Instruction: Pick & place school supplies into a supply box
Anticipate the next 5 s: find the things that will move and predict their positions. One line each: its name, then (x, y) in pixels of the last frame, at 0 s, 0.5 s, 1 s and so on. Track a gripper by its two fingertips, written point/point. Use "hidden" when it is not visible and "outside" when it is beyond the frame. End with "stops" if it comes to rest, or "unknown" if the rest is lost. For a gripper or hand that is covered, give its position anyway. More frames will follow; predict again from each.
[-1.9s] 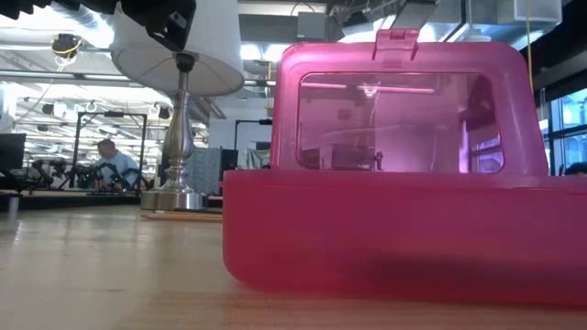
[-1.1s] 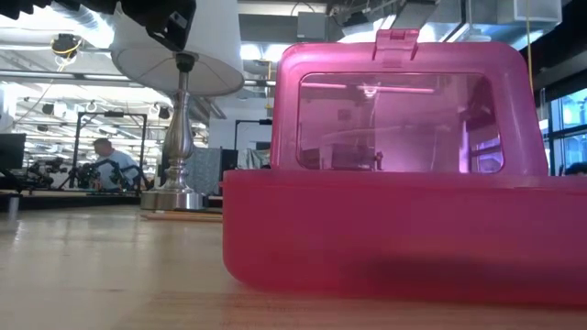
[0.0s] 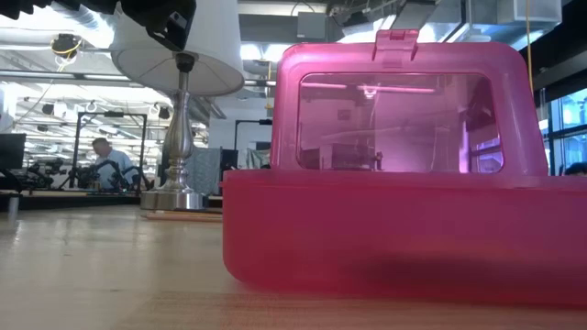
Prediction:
yellow-handled scissors: hidden hidden hidden hidden hidden hidden hidden (583, 72) (533, 71) (475, 121) hidden
robot's right gripper: outside outside outside outside outside outside outside outside outside outside outside/(571, 214)

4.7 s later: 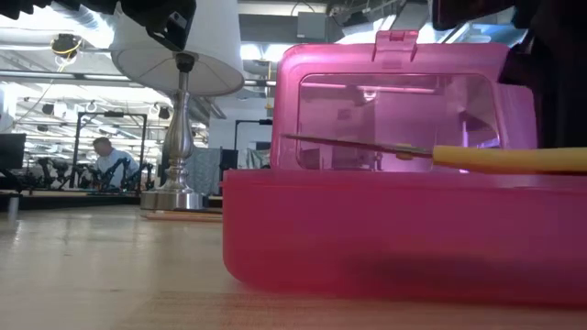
robot's right gripper: (585, 183)/(569, 184) outside/(576, 231) outside/(578, 232) (576, 238)/(554, 229) (570, 238)/(546, 227) outside/(570, 144) outside outside stops

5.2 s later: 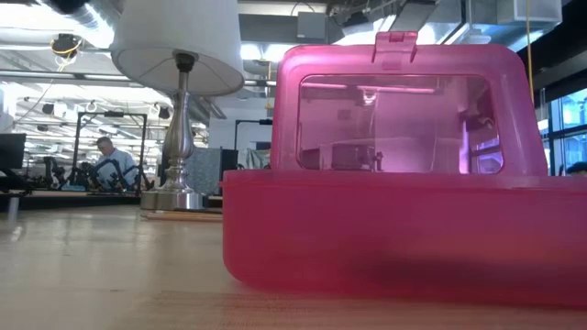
teal pencil: hidden hidden hidden hidden hidden hidden hidden hidden hidden (41, 87) (231, 147)
robot's left gripper: outside outside outside outside outside outside outside outside outside (66, 131)/(63, 131) outside

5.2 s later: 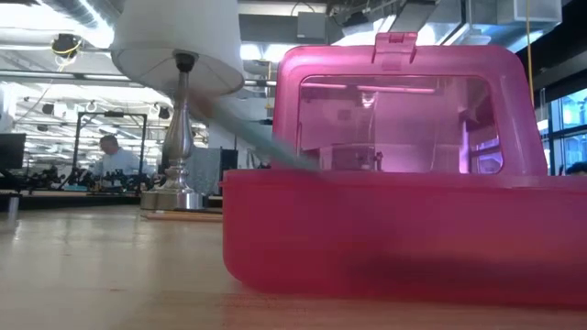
teal pencil: (326, 177) (356, 197) (344, 193) stops
robot's left gripper: outside outside outside (179, 62)/(178, 61) (231, 68)/(231, 67) (246, 73)/(245, 71) (239, 85)/(218, 39) (327, 25)/outside (303, 98)/(305, 91) (331, 99)/(334, 92) (323, 105)/(340, 77)

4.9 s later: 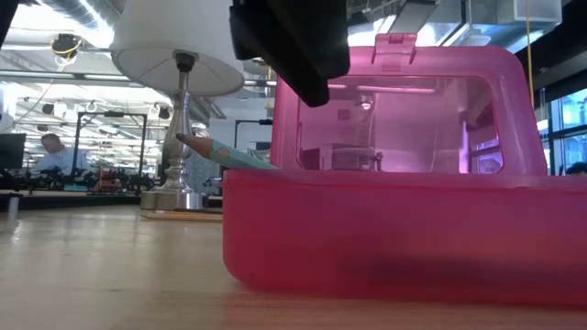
teal pencil: (344, 193) (344, 193) (344, 193) (344, 191) (350, 183) (378, 154) (439, 116) (471, 124) hidden hidden hidden
robot's left gripper: (322, 103)/(336, 77) (346, 116)/(367, 89) (329, 174)/(348, 168) (307, 208)/(322, 209) (309, 210)/(310, 210) (322, 190)/(324, 190) (417, 120)/(421, 118) (430, 131)/(434, 130) (409, 213)/(413, 213) (408, 208)/(420, 210) (392, 187)/(423, 184)

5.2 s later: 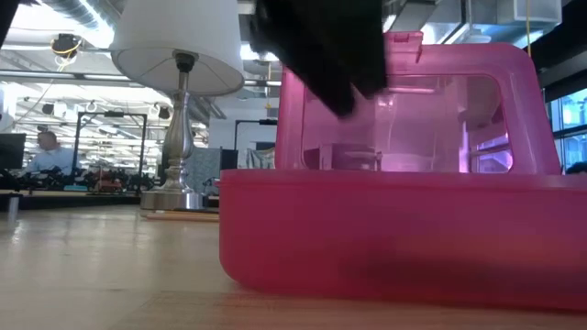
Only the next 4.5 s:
robot's left gripper: (348, 111)/(373, 93) (237, 6)/outside (205, 59)/(199, 61) (213, 119)/(212, 120) (213, 173)/(211, 172) (203, 180)/(201, 180) (203, 184)/(197, 183) (202, 185)/(194, 185) (196, 191)/(188, 193) (189, 216)/(182, 219)

